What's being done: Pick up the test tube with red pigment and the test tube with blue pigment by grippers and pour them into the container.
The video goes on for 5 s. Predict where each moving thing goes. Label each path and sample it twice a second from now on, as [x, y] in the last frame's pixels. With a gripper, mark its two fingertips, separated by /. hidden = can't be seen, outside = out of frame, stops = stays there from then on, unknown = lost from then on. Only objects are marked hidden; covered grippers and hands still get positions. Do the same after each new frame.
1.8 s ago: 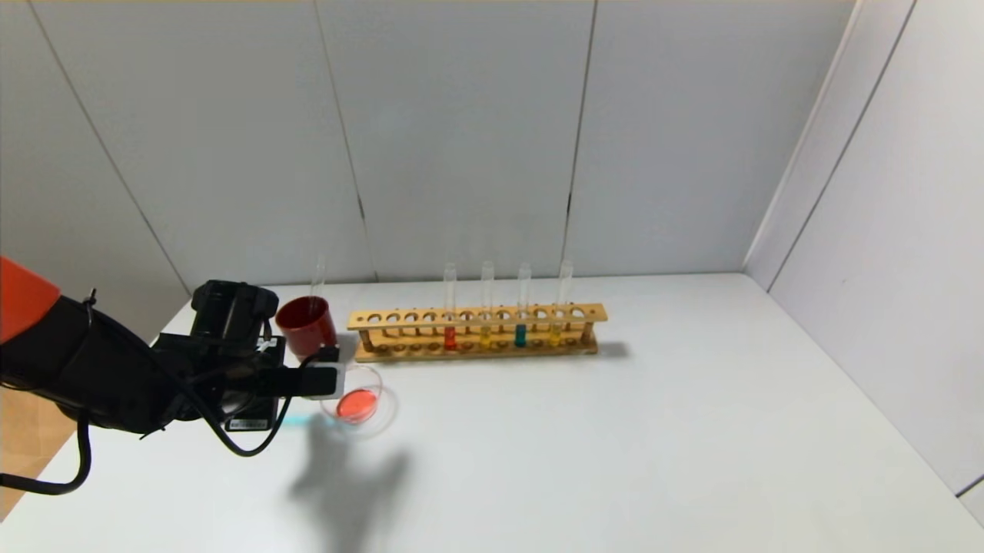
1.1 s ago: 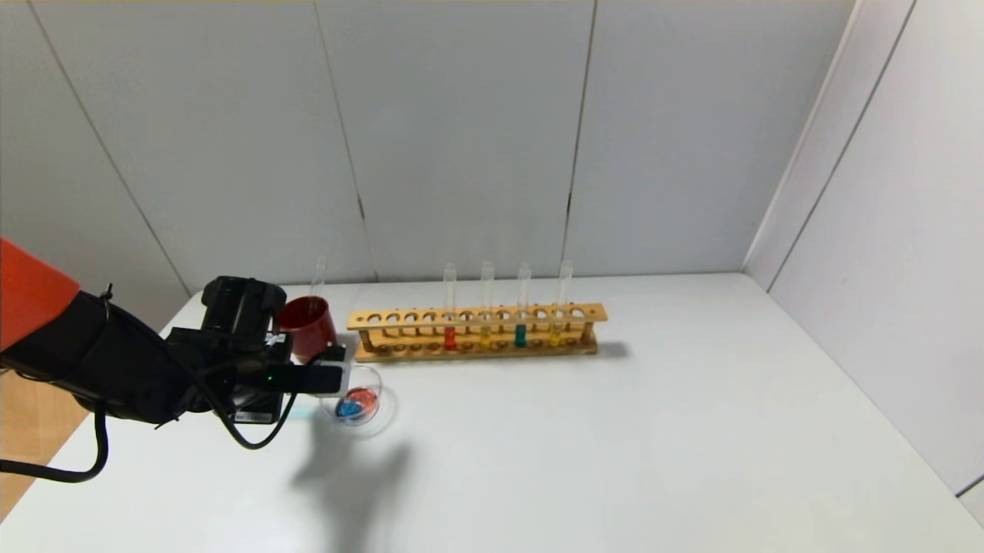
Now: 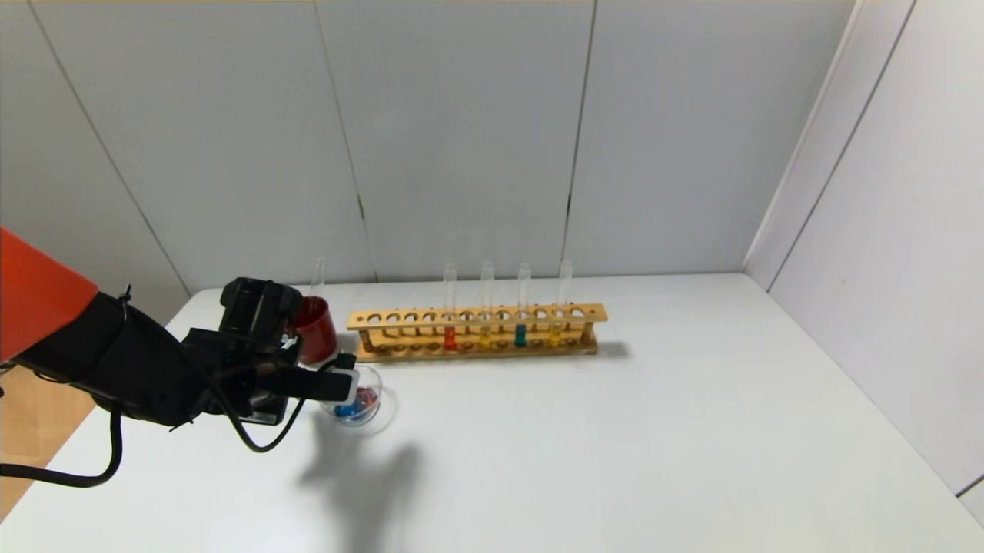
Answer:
clear test tube with blue pigment: [288, 359] [288, 358] [289, 356] [291, 355] [291, 354] [292, 354] [292, 354] [292, 355] [292, 351] [291, 342] [291, 334]
robot's left gripper: [296, 371]/[293, 382] [301, 367]/[297, 378] [311, 360]/[307, 370] [311, 362]/[307, 372] [306, 361]/[301, 371] [309, 363]/[303, 373] [309, 369]/[303, 378] [305, 373]/[298, 383] [308, 372]/[302, 382] [309, 363]/[302, 372] [307, 346]/[299, 355]

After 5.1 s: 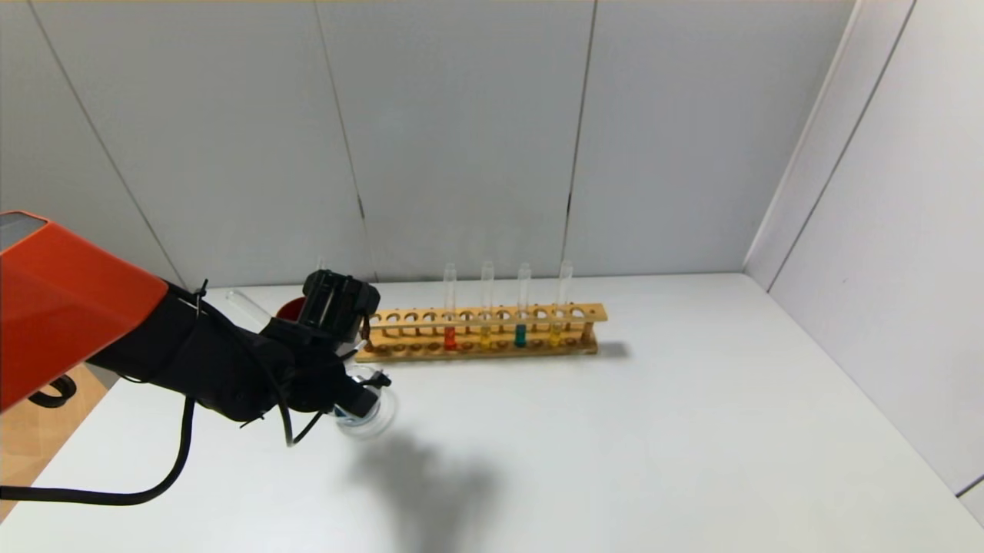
clear test tube with blue pigment: [291, 333] [292, 330] [289, 325] [282, 316] [278, 307] [278, 309] [275, 283] [255, 275] [252, 269] [274, 240] [284, 251]
robot's left gripper: [306, 344]/[298, 353] [309, 342]/[301, 351] [302, 337]/[293, 345] [298, 330]/[288, 338] [295, 324]/[285, 332] [297, 324]/[287, 332] [305, 289]/[300, 300] [256, 273]/[265, 284] [234, 257]/[248, 261] [267, 214]/[278, 216] [284, 240]/[294, 242]

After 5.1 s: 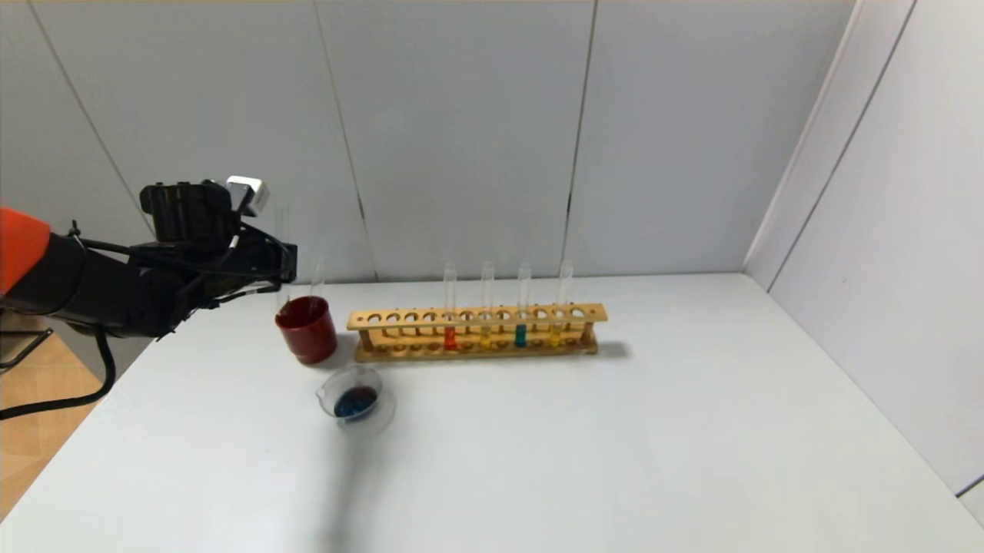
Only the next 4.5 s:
clear test tube with blue pigment: [284, 260] [293, 274] [302, 283] [316, 303] stops
robot's left gripper: [284, 249]/[293, 250] [294, 263]/[303, 264] [296, 269]/[312, 271] [275, 264]/[326, 270] [229, 212]/[296, 220] [121, 204]/[213, 211] outside/[43, 316] outside outside outside

